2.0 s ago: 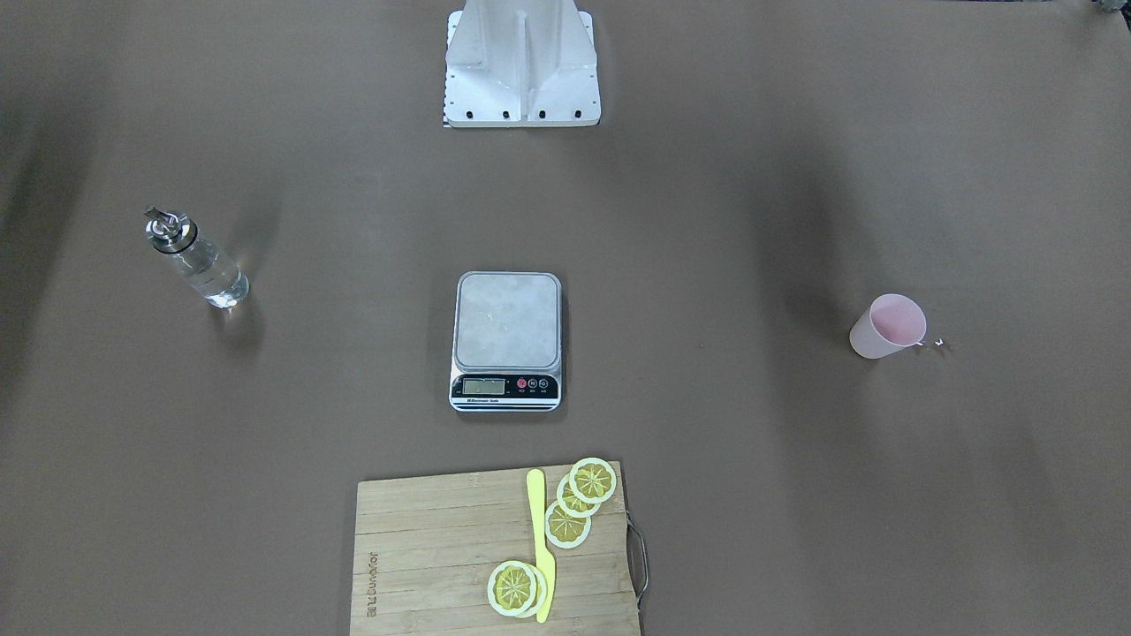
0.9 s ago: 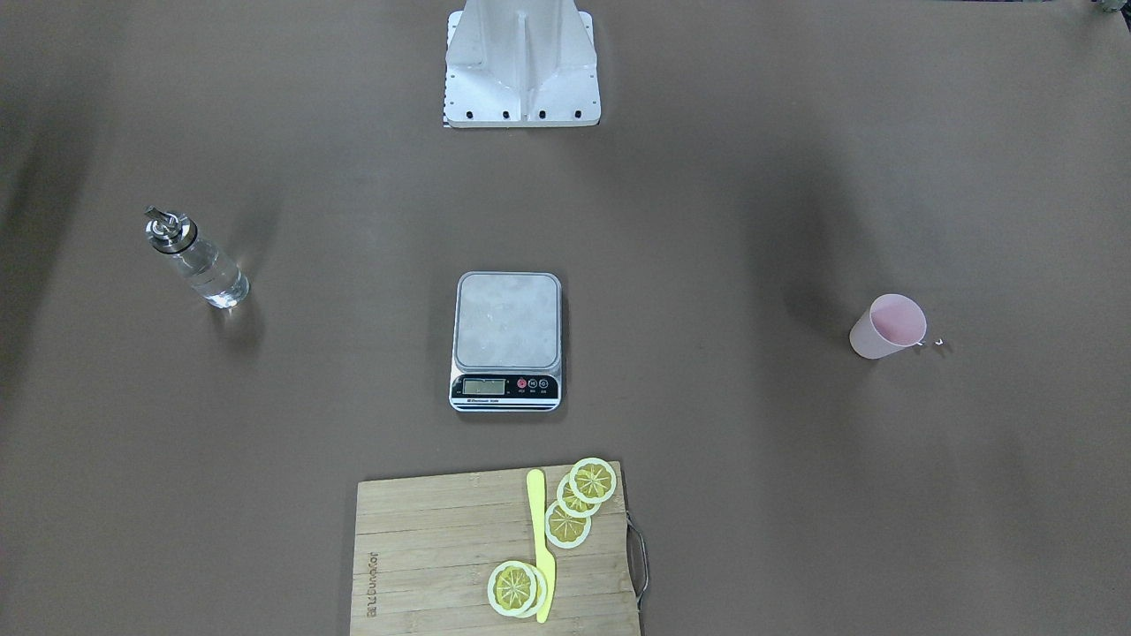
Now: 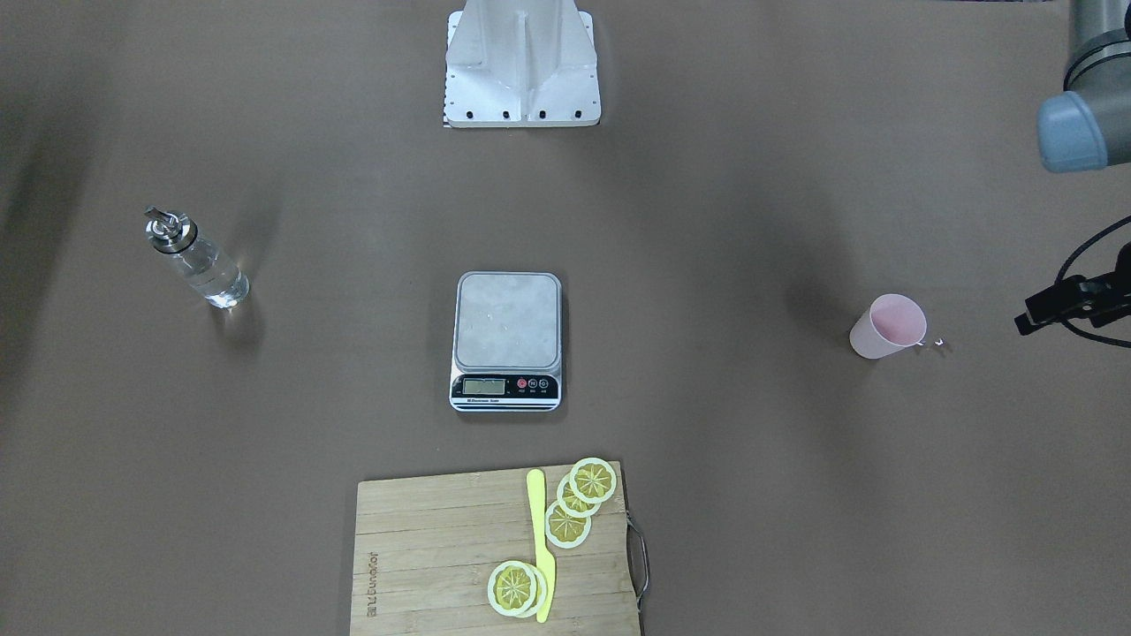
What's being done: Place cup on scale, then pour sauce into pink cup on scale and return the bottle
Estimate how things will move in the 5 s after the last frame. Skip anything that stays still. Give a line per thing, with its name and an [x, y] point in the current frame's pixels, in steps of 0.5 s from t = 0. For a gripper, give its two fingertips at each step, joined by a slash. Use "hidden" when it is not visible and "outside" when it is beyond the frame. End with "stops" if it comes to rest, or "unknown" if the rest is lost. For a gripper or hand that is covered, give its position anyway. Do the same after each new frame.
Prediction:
pink cup: [887, 327] [887, 327] [887, 327] [887, 327] [887, 327] [887, 327] [887, 327] [879, 324] [868, 321] [830, 320] [792, 319]
robot's left gripper: [1088, 322]/[1021, 328] [1009, 340]/[947, 345] [985, 353]/[928, 358] [995, 314]/[938, 319] [963, 307]/[908, 314] [939, 306]/[891, 311] [923, 308]/[889, 311] [904, 316]/[884, 318] [892, 318]/[889, 318] [864, 322]/[862, 323] [826, 313]/[824, 313]
robot's right gripper: outside outside outside outside outside outside outside outside outside outside [33, 212]/outside

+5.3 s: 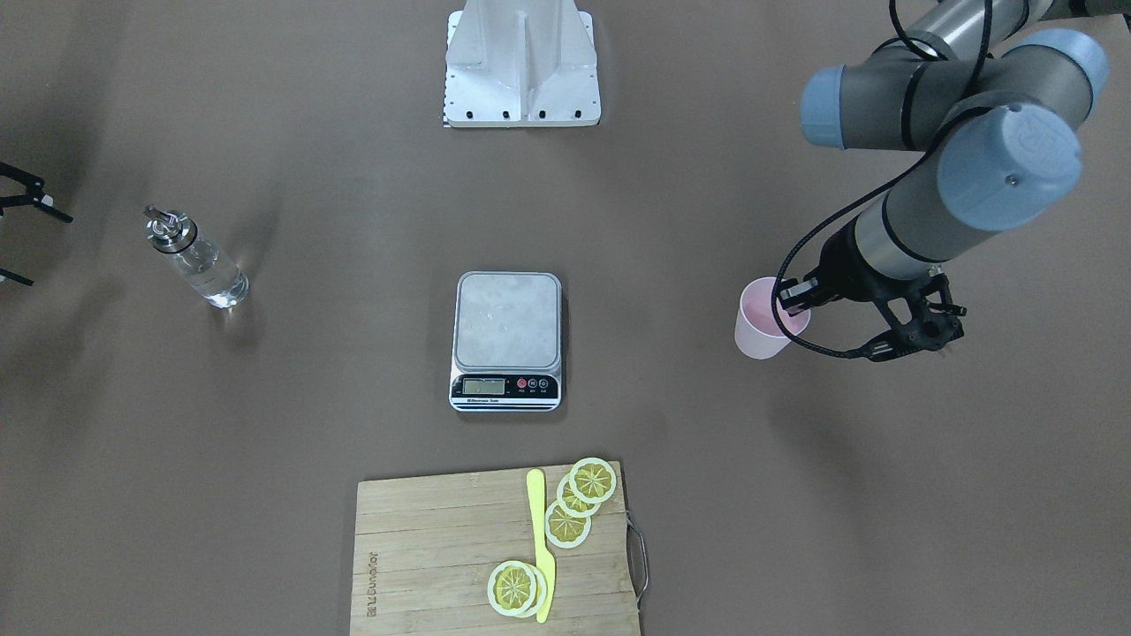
pink cup: [771, 318] [688, 308] [606, 298] [535, 291] [489, 291] [481, 293] [486, 298] stops
glass sauce bottle with metal spout: [200, 261] [200, 261] [200, 261] [200, 261] [201, 258] [203, 258] [205, 256] [210, 255] [226, 260] [241, 265] [260, 273]
robot's left gripper: [793, 309]/[790, 310] [711, 316]/[708, 317] [620, 304]/[617, 305] [554, 276]/[552, 277] [508, 276]/[505, 278] [499, 279]/[497, 280] [507, 285]/[504, 286] [512, 287]/[507, 289] [512, 282]/[502, 287] [534, 267]/[481, 288] [593, 266]/[540, 285]
robot's right gripper: [67, 223]/[28, 281] [125, 233]/[92, 292] [195, 241]/[168, 300] [208, 234]/[183, 292] [213, 224]/[190, 283] [219, 225]/[196, 284] [224, 231]/[203, 286] [227, 239]/[211, 281] [241, 238]/[225, 281] [261, 249]/[245, 294] [283, 256]/[261, 303]

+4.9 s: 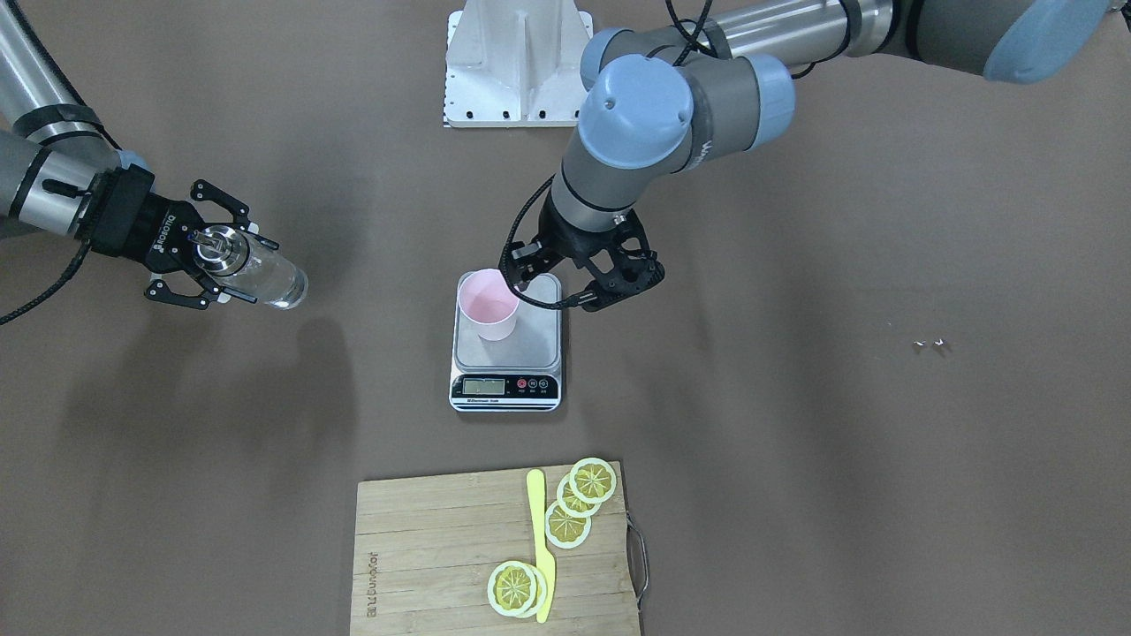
glass sauce bottle with metal spout: [253, 269] [283, 286] [314, 286] [339, 262] [343, 252] [347, 253] [352, 256] [356, 261] [359, 271] stops
robot's left gripper: [573, 264]/[520, 284] [667, 275]/[608, 294] [782, 270]/[715, 286] [896, 265]/[826, 277] [997, 248]/[925, 257] [1078, 233]/[1003, 238] outside/[1063, 222] outside/[1101, 201] outside outside outside
robot's right gripper: [276, 254]/[256, 300] [309, 276]/[284, 323] [341, 276]/[316, 323] [366, 254]/[339, 297] [363, 247]/[332, 285] [357, 250]/[324, 285] [369, 253]/[336, 284] [374, 259]/[342, 288] [376, 268]/[344, 297] stops

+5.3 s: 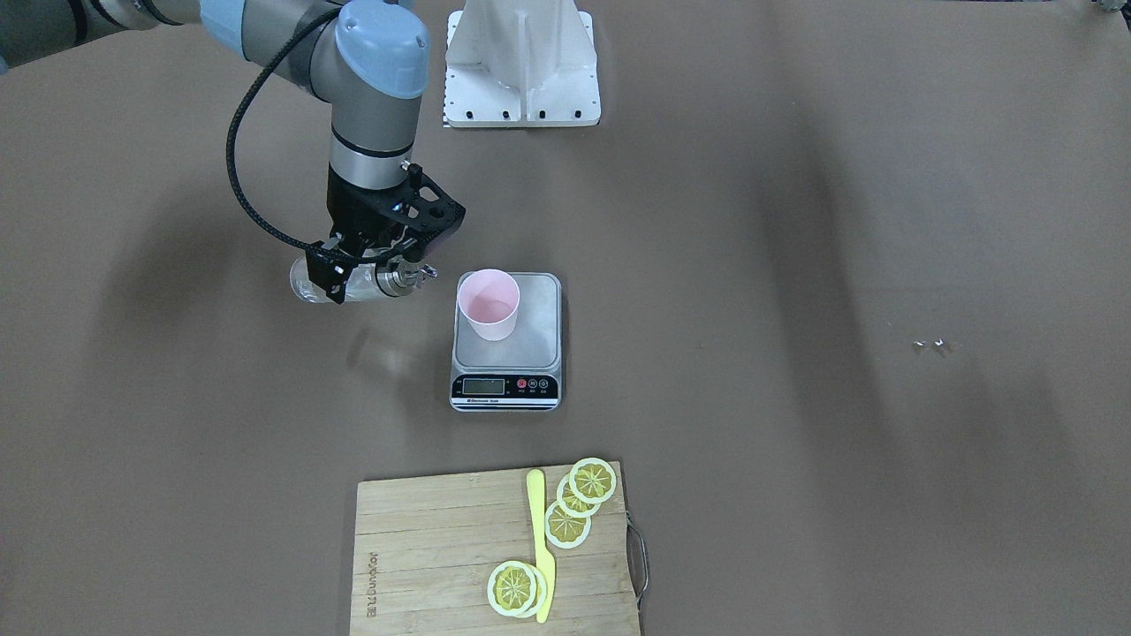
glass sauce bottle with metal spout: [357, 279] [359, 284] [361, 288] [363, 293] [365, 297] [367, 302] [366, 296] [363, 283] [361, 270] stops
robot's right gripper: [370, 274]/[336, 301] [375, 281]/[342, 307] [376, 290]/[345, 315] [371, 293]/[341, 317] [374, 301]/[345, 324] [373, 305]/[347, 328] [372, 299]/[349, 321] [374, 283]/[355, 302] [362, 274]/[344, 291] stops

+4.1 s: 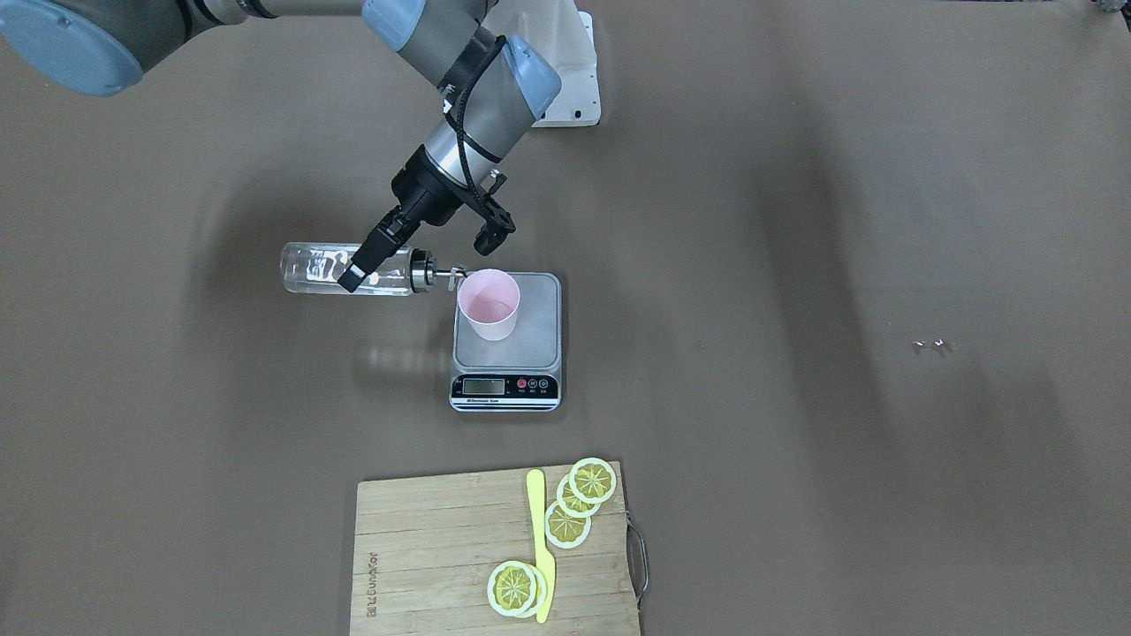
glass sauce bottle with metal spout: [360, 269] [360, 269] [359, 269] [358, 268] [355, 264] [351, 261] [322, 264] [273, 271] [205, 303] [157, 314] [131, 303]
robot's right gripper: [361, 273]/[344, 290] [358, 272]/[343, 288] [354, 275]/[340, 290] [361, 271]/[345, 287] [377, 272]/[352, 291] [375, 262]/[344, 287] [348, 258]/[315, 287] [300, 265]/[266, 301] [233, 290]/[199, 331] [165, 315]/[130, 359] [138, 298]/[105, 340]

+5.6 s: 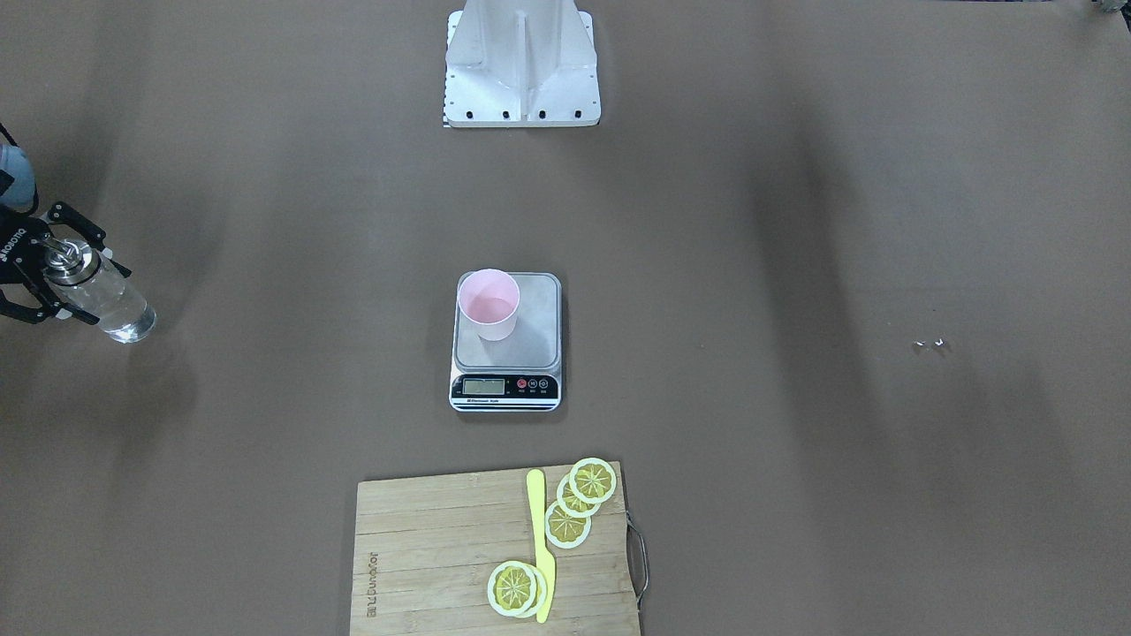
robot's right gripper: [125, 279]/[96, 320] [120, 267]/[92, 308] [118, 258]/[91, 299] [115, 260]/[89, 300] [114, 262]/[87, 302] [112, 262]/[85, 302] [112, 262]/[85, 302] [113, 259]/[84, 304] [111, 249]/[74, 306] [109, 242]/[72, 300] [101, 239]/[64, 296]

